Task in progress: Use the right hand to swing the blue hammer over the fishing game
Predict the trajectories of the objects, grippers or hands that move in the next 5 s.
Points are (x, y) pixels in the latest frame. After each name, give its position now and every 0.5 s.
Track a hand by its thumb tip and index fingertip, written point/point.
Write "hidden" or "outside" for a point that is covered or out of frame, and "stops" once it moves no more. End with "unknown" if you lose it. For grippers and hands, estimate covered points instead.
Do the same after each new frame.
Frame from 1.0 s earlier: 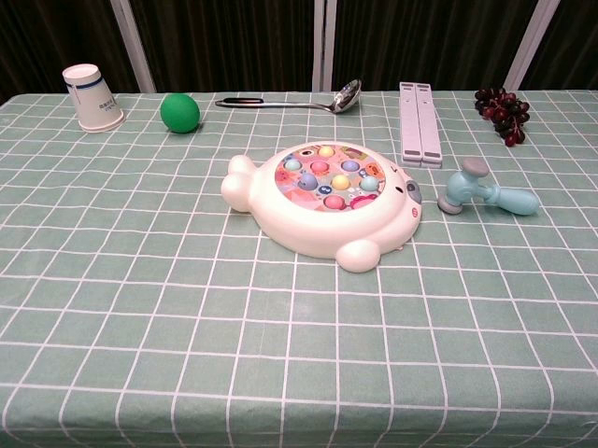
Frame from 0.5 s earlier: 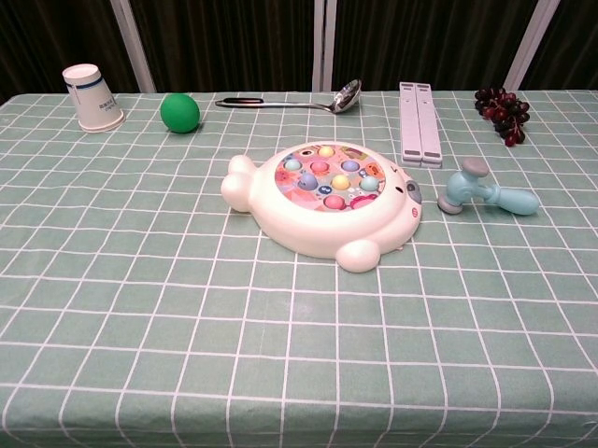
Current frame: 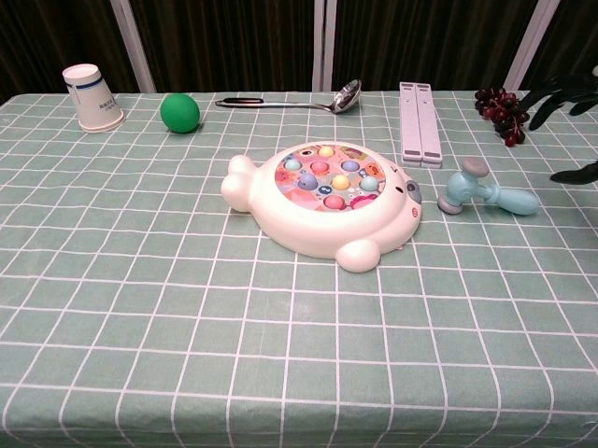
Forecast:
blue toy hammer: (487, 190) (487, 190) (487, 190) (486, 189) (484, 184) (480, 165) (411, 120) (367, 154) (348, 134) (350, 119) (476, 125)
right robot hand: (551, 177)/(517, 110) (504, 193)/(484, 152) (480, 200)/(470, 166) (475, 197)/(469, 165) (472, 192)/(468, 162) (467, 173)/(463, 143) (396, 130)/(387, 95) (354, 162)/(336, 133) (332, 145)/(315, 111) (335, 129)/(317, 94) (460, 134)/(453, 103)

